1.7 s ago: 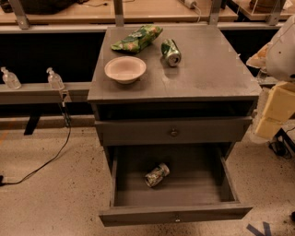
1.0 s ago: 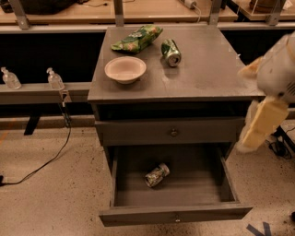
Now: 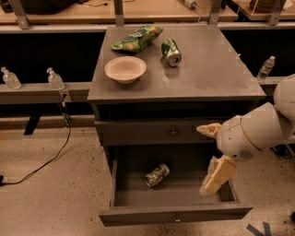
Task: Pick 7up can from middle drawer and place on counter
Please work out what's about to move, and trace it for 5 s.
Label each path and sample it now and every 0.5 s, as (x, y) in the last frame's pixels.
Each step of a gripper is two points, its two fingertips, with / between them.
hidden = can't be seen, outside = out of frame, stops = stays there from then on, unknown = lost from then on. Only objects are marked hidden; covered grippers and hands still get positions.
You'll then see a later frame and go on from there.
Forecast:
robot gripper: (197, 129)/(202, 193) (186, 137)/(185, 196) (180, 143)/(176, 198) (178, 153)/(178, 206) (178, 158)/(177, 209) (177, 159)/(174, 208) (173, 153)/(167, 197) (168, 149)/(161, 188) (165, 152)/(160, 185) (163, 156)/(159, 181) (160, 159)/(158, 177)

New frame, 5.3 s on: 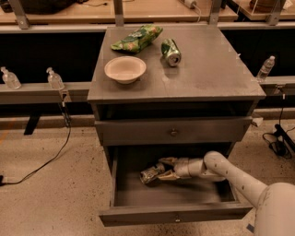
silver 7up can: (153, 173) (153, 175) (158, 176) (162, 180) (169, 182) (181, 175) (195, 165) (197, 176) (200, 169) (202, 158) (202, 158)
robot gripper: (159, 160)/(157, 177) (160, 161)/(159, 177) (164, 161)/(163, 178) (170, 165)/(170, 183) (176, 167)/(177, 186) (190, 161)/(189, 178) (204, 152)/(201, 164) (213, 134)/(212, 140) (213, 123)/(214, 127) (211, 119)/(211, 124) (209, 122)/(207, 130)

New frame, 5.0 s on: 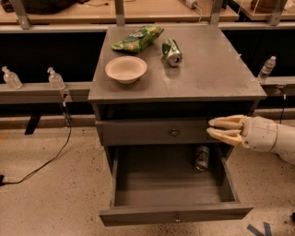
robot gripper: (209, 122)/(207, 130) (205, 129)/(194, 163) (202, 142)/(181, 184) (204, 142)/(180, 180) (205, 145)/(179, 181) (208, 151)/(180, 180) (218, 159)/(186, 177) (226, 154)/(194, 169) (231, 153)/(199, 165) stops

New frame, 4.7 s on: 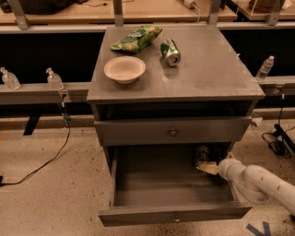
robot gripper: (230, 153)/(198, 165) (230, 152)/(199, 163) (224, 153)/(197, 163) (216, 154)/(193, 163) (209, 154)/(189, 164) (209, 156)/(191, 164) (210, 157)/(192, 164) (211, 157)/(192, 164) (211, 156)/(194, 162) (209, 155)/(194, 161) (207, 154)/(194, 160)

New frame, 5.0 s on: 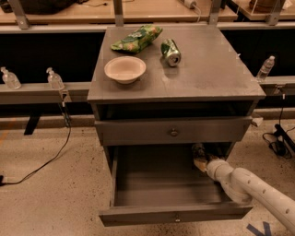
silver 7up can: (199, 154) (196, 153) (193, 151) (190, 153) (192, 149) (194, 140) (193, 127) (197, 115) (209, 100) (212, 90) (215, 80)
robot gripper: (207, 154)/(194, 160) (204, 150)/(191, 158) (201, 146)/(188, 155) (198, 147)/(185, 158) (199, 142)/(187, 155) (201, 133)/(188, 148) (199, 120)/(186, 137) (204, 106)/(189, 125) (218, 91)/(202, 111) (223, 84)/(207, 102) (228, 77)/(212, 93)

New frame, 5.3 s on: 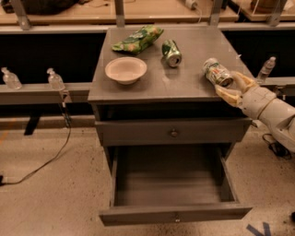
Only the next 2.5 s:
silver 7up can: (218, 73) (222, 71) (216, 74) (211, 74) (212, 74) (214, 74)
robot gripper: (231, 73)/(216, 87) (236, 70)/(220, 84) (230, 73)/(214, 87) (242, 69)/(208, 102) (248, 71)/(209, 107) (251, 74)/(212, 107)

